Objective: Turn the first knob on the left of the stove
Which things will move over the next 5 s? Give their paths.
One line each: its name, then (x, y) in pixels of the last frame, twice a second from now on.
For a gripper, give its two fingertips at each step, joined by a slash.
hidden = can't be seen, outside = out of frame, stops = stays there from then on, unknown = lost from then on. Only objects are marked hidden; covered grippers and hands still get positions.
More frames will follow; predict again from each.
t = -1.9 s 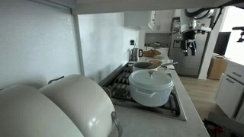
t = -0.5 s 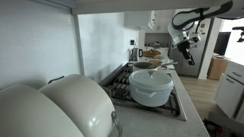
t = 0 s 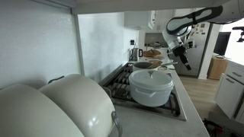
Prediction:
gripper: (189, 70)/(189, 69) (182, 75)/(182, 75) (174, 80)/(174, 82) (175, 80)/(175, 83) (176, 81)/(176, 86) (174, 83)/(175, 88) (174, 85)/(174, 87) (173, 84)/(174, 87) (173, 83)/(174, 87) (172, 83)/(173, 88) (171, 85)/(172, 87)

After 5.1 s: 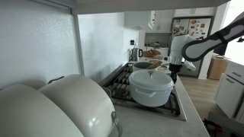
gripper: (171, 85)/(172, 87) (171, 85)/(172, 87) (171, 86)/(171, 87) (171, 86)/(172, 87) (171, 85)/(172, 87) (170, 85)/(172, 86) (170, 85)/(172, 86) (170, 85)/(172, 86) (170, 85)/(173, 85) (179, 86)/(181, 86) (186, 86)/(189, 85)

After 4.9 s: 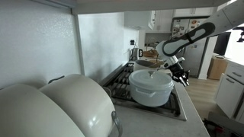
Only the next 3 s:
wooden spoon: (156, 65) (153, 65) (149, 64) stops
gripper: (185, 86)/(188, 85) (185, 84)/(187, 83) (182, 76)/(184, 75) (179, 68)/(182, 67) (173, 62)/(175, 62) (170, 58)/(171, 58) (171, 57)/(172, 56)

